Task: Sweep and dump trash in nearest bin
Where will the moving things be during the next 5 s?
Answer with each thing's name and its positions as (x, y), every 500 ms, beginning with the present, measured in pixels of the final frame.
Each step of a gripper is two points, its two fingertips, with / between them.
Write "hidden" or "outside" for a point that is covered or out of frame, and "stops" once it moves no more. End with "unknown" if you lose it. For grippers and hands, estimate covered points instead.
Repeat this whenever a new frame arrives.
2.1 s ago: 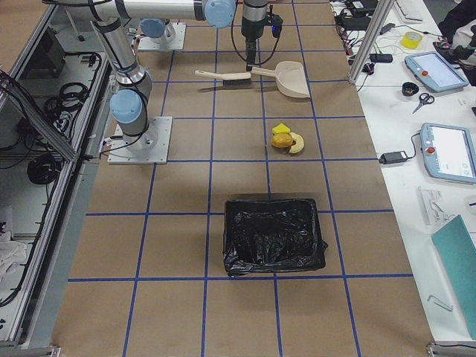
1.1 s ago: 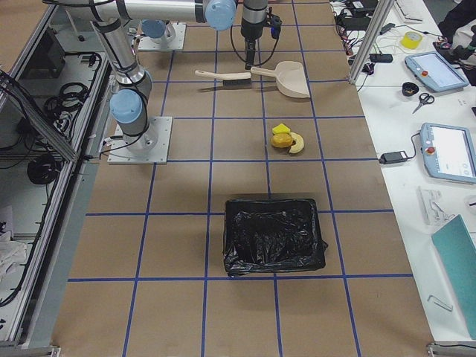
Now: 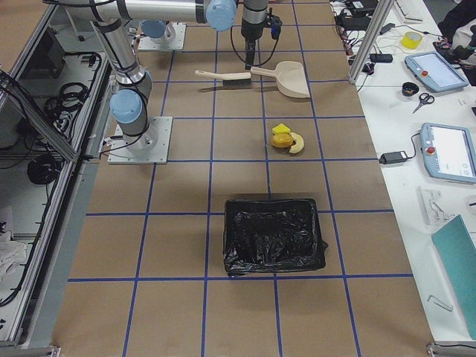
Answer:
robot's left gripper: outside outside/(237, 0) (230, 10)/(229, 19) (219, 27)/(216, 36) (209, 41)/(206, 51) (205, 50)/(203, 60) (205, 59)/(203, 70) (205, 66)/(202, 78) (204, 71)/(203, 79) (205, 72)/(204, 77) (205, 72)/(205, 75)
robot's right gripper: (248, 54)/(248, 69) (257, 54)/(258, 70) (270, 55)/(271, 70) (273, 56)/(276, 70) (265, 58)/(268, 71) (258, 69)/(261, 80) (257, 70)/(260, 80) (258, 70)/(260, 79) (258, 71)/(260, 78) (259, 72)/(260, 76) (264, 69)/(265, 73)

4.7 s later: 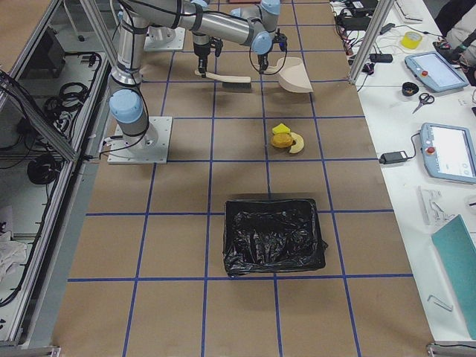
beige hand brush: (228, 80) hidden hidden hidden hidden hidden (285, 100) (285, 108) (284, 115) (281, 120) (278, 126)
beige dustpan: (291, 74) (298, 89) (304, 103) (307, 117) (299, 132) (291, 147) (285, 160) (284, 163) (284, 166) (286, 164) (287, 162)
robot's left gripper: (205, 73)/(204, 76) (207, 71)/(206, 74) (215, 60)/(215, 64) (232, 53)/(232, 57) (253, 63)/(254, 67) (264, 79)/(265, 83) (265, 93)/(267, 96) (264, 103)/(267, 106) (260, 111)/(262, 114) (254, 116)/(256, 119) (254, 119)/(256, 122)
robot's right gripper: (260, 70)/(261, 74) (268, 73)/(270, 77) (275, 95)/(279, 100) (276, 125)/(283, 129) (269, 152)/(277, 157) (271, 167)/(280, 170) (272, 180)/(281, 183) (271, 184)/(280, 187) (272, 186)/(280, 188) (274, 185)/(282, 188) (276, 182)/(284, 185)

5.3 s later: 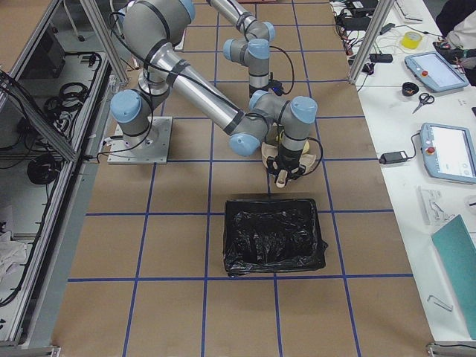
beige hand brush: (277, 129) (277, 133) (269, 138) (277, 132) (288, 122) (299, 113) (308, 126) (305, 131) (302, 135) (300, 130) (297, 125)
beige dustpan: (288, 161) (288, 158) (287, 156) (287, 155) (288, 155) (288, 155) (288, 154) stops
orange-brown bread roll: (289, 145) (299, 150) (302, 154) (303, 154) (303, 154) (303, 154) (303, 153) (303, 153) stops
robot's left gripper: (257, 122)/(259, 125) (258, 132)/(260, 135) (251, 139)/(253, 142) (245, 133)/(246, 136) (259, 117)/(259, 120) (276, 111)/(276, 115) (281, 117)/(280, 121) (281, 120)/(280, 123) (274, 126)/(273, 129) (264, 131)/(263, 135) (263, 125)/(262, 129)

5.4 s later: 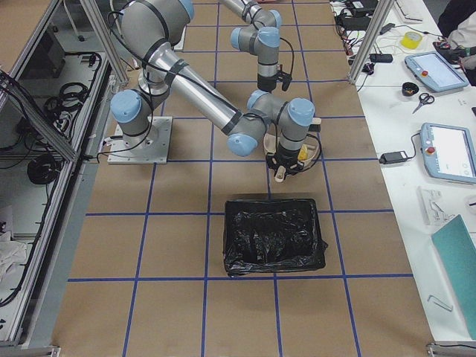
beige hand brush: (295, 121) (298, 107) (284, 78) (270, 70) (257, 69) (243, 67) (237, 70) (233, 71) (232, 71) stops
beige dustpan: (290, 150) (291, 143) (297, 134) (286, 153) (269, 180) (252, 207) (251, 229) (252, 238) (254, 242) (255, 244) (255, 248)
orange-brown bread roll: (298, 152) (299, 145) (306, 133) (295, 151) (280, 177) (265, 202) (264, 224) (265, 233) (266, 235) (270, 222) (273, 216)
pale yellow curved peel: (301, 150) (301, 142) (309, 129) (299, 146) (283, 171) (268, 195) (267, 217) (268, 226) (269, 228) hidden hidden
robot's left gripper: (266, 113)/(265, 116) (274, 86)/(274, 89) (263, 64)/(263, 67) (243, 53)/(242, 56) (231, 51)/(230, 54) (220, 57)/(219, 60) (213, 59)/(212, 63) (212, 60)/(210, 63) (210, 60)/(209, 63) stops
robot's right gripper: (276, 176)/(284, 178) (276, 165)/(285, 168) (280, 160)/(289, 163) (275, 176)/(286, 178) (249, 212)/(260, 214) (232, 252)/(244, 255) (229, 274)/(242, 277) (230, 284)/(242, 289) (230, 275)/(243, 279) (235, 277)/(248, 280) (233, 279)/(247, 283)

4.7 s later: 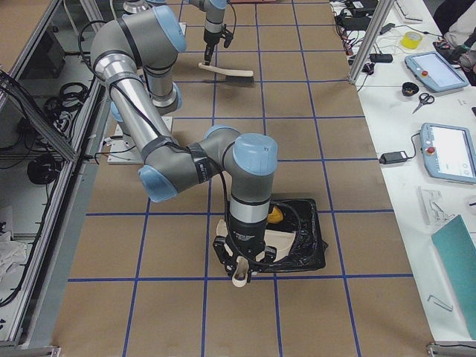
beige dustpan: (255, 245) (255, 249) (255, 253) (254, 256) (261, 245) (268, 232) (287, 196) (320, 134) (328, 100) (314, 88) (301, 77)
robot's left gripper: (209, 60)/(208, 64) (208, 59)/(206, 64) (216, 49)/(214, 59) (237, 18)/(239, 29) outside/(255, 10) outside outside outside stops
robot's right gripper: (234, 279)/(248, 282) (233, 278)/(246, 282) (231, 274)/(245, 278) (229, 278)/(243, 282) (233, 273)/(246, 277) (246, 231)/(258, 236) (282, 172)/(292, 176) (294, 122)/(301, 127) (289, 89)/(292, 94) (278, 70)/(279, 75) (269, 61)/(269, 66)

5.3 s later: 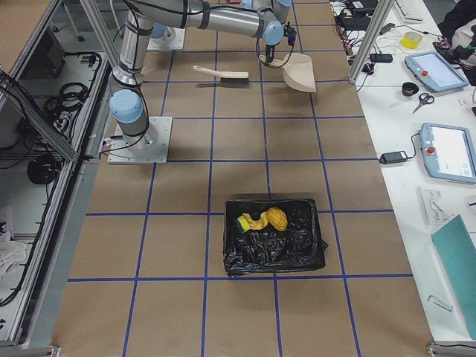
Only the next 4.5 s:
robot's right gripper: (266, 62)/(266, 66) (264, 64)/(264, 69) (262, 66)/(262, 70) (258, 68)/(258, 72) (258, 68)/(258, 72) (261, 67)/(261, 72) (261, 67)/(261, 72) (260, 68)/(260, 73) (260, 68)/(260, 73) (261, 62)/(262, 74)

